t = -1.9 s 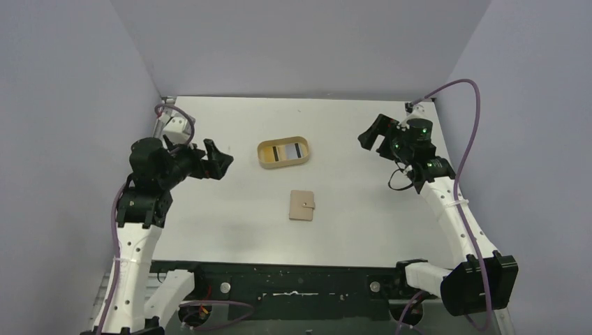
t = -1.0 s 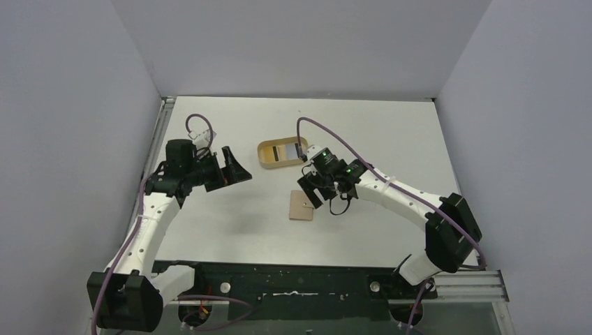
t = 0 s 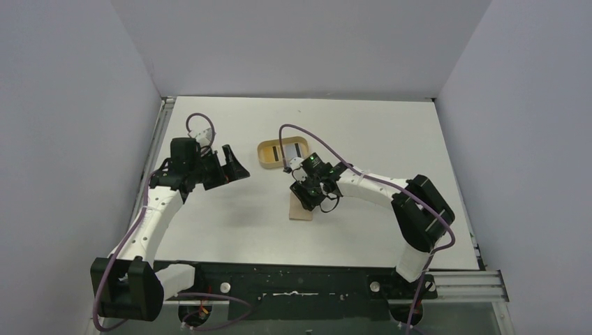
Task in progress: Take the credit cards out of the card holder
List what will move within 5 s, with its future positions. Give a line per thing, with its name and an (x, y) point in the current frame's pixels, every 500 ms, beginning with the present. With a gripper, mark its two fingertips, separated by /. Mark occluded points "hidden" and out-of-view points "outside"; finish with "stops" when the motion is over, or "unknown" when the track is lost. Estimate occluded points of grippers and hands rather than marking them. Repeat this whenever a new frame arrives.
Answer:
beige card holder with blue sleeves: (302, 205) (302, 205) (301, 205) (296, 191) (290, 184) (288, 184) (290, 181) (282, 180) (275, 179) (271, 177) (265, 174)
robot's left gripper: (230, 180)/(249, 173) (228, 180)/(247, 173) (227, 181)/(247, 174) (250, 185)/(269, 179) (269, 176)/(282, 169) (282, 175)/(291, 171) (290, 172)/(290, 172) (281, 169)/(281, 169) (270, 167)/(270, 167) (267, 167)/(267, 167) (256, 165)/(256, 165)
robot's right gripper: (305, 207)/(310, 201) (304, 207)/(310, 201) (306, 203)/(306, 203) (306, 192)/(306, 192) (294, 181)/(294, 181) (293, 184)/(293, 184) (295, 181)/(295, 181) (305, 169)/(314, 164) (291, 179)/(305, 174) (278, 167)/(286, 168) (281, 180)/(286, 181)

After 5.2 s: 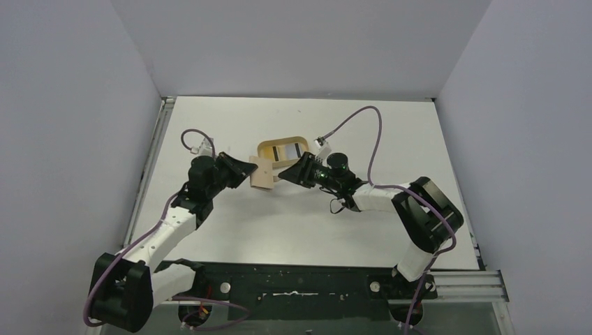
beige card holder with blue sleeves: (262, 172) (264, 171) (265, 169) (281, 181) (296, 191) (301, 191) (320, 189) stops
robot's left gripper: (256, 165)/(256, 165) (259, 164)/(259, 164) (260, 163)/(260, 163) (265, 179)/(271, 171) (276, 186)/(282, 177) (276, 191)/(284, 182) (281, 196)/(291, 188) stops
robot's right gripper: (279, 175)/(284, 177) (277, 174)/(280, 176) (276, 174)/(276, 174) (292, 171)/(292, 171) (296, 179)/(296, 179) (319, 174)/(319, 174) (346, 195)/(347, 195) (344, 191)/(362, 200) (343, 187)/(358, 197) (343, 179)/(358, 189) (334, 165)/(354, 170)

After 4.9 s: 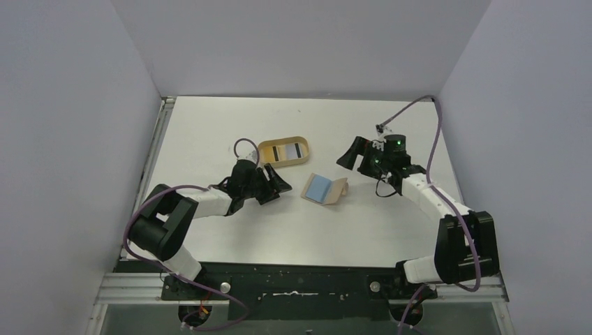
beige card holder with blue sleeves: (324, 190) (323, 190) (322, 190) (317, 188) (315, 181) (314, 174) (310, 160) (308, 151) (308, 153) (304, 154) (302, 162)
robot's left gripper: (281, 194)/(291, 188) (281, 195)/(291, 189) (284, 195)/(293, 188) (283, 193)/(293, 187) (282, 184)/(290, 176) (282, 186)/(290, 178) (283, 182)/(287, 171) (284, 164)/(280, 151) (292, 170)/(286, 157) stops
robot's right gripper: (337, 162)/(357, 169) (329, 179)/(352, 182) (327, 182)/(347, 188) (331, 191)/(331, 191) (329, 180)/(329, 180) (321, 171)/(322, 172) (314, 156)/(314, 156) (311, 152)/(311, 152) (310, 150)/(310, 150) (303, 152)/(303, 152) (304, 158)/(304, 158)

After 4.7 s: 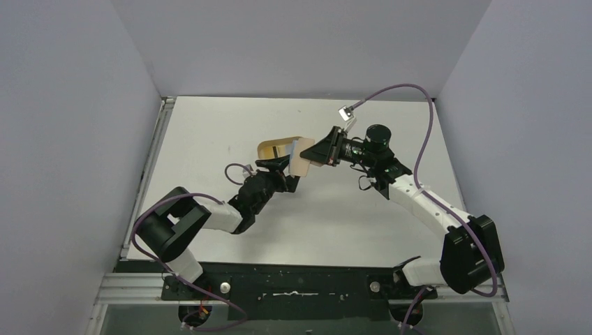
beige card holder with blue sleeves: (303, 156) (301, 167) (309, 172) (315, 176) (310, 162) (308, 154) (307, 155) (305, 159) stops
robot's left gripper: (301, 168)/(295, 154) (291, 166)/(284, 153) (284, 162)/(277, 150) (275, 154)/(271, 145) (281, 175)/(278, 160) (297, 178)/(293, 163) (296, 173)/(290, 159) (295, 169)/(289, 157) (294, 166)/(289, 156) (296, 162)/(293, 155) (291, 160)/(288, 153)
robot's right gripper: (301, 154)/(301, 154) (306, 164)/(306, 164) (312, 174)/(312, 174) (316, 173)/(316, 173) (315, 159)/(315, 159) (308, 148)/(308, 148) (308, 155)/(308, 155) (308, 158)/(309, 158) (316, 158)/(316, 158) stops

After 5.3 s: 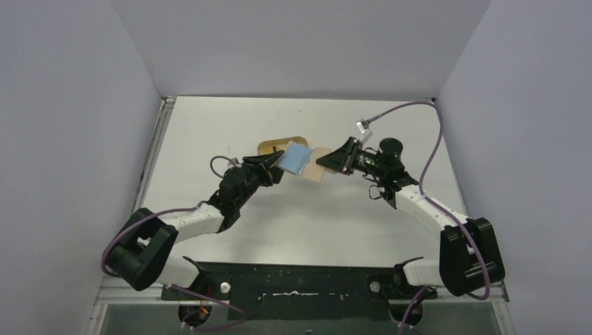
beige card holder with blue sleeves: (304, 161) (305, 161) (305, 162) (304, 165) (302, 165) (297, 166) (279, 164) (279, 176) (278, 181) (282, 187) (284, 190)
robot's left gripper: (287, 159)/(284, 152) (285, 160)/(283, 155) (284, 159)/(282, 156) (281, 159)/(281, 159) (276, 161)/(276, 160) (275, 159)/(275, 159) (260, 152)/(260, 152) (264, 158)/(264, 158) (268, 165)/(268, 165) (270, 176)/(270, 176) (271, 175)/(271, 175)
robot's right gripper: (317, 161)/(317, 161) (317, 161)/(317, 161) (317, 163)/(318, 163) (317, 163)/(317, 163) (317, 166)/(317, 167) (316, 169)/(316, 169) (310, 179)/(322, 182) (306, 171)/(320, 175) (292, 169)/(309, 173) (281, 160)/(298, 166) (271, 168)/(290, 173)

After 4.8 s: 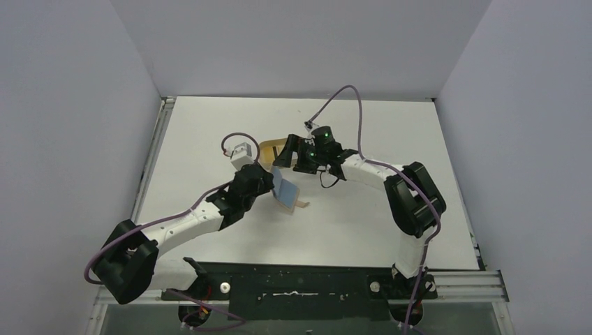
beige card holder with blue sleeves: (284, 190) (283, 191) (282, 196) (278, 191) (278, 193) (280, 194) (280, 195) (279, 197) (279, 199) (276, 198) (274, 198)
robot's left gripper: (271, 174)/(271, 174) (270, 176)/(270, 176) (268, 180)/(268, 180) (264, 178)/(264, 178) (264, 179)/(264, 179) (264, 183)/(265, 183) (267, 184)/(267, 184) (266, 185)/(266, 185) (264, 188)/(264, 188) (260, 187)/(260, 187) (258, 189)/(258, 189)
robot's right gripper: (273, 164)/(292, 169) (270, 170)/(289, 173) (270, 177)/(290, 178) (271, 188)/(292, 187) (288, 188)/(310, 188) (283, 174)/(304, 174) (271, 172)/(292, 172) (266, 178)/(287, 177) (267, 185)/(288, 182) (268, 198)/(290, 190) (283, 203)/(304, 193)

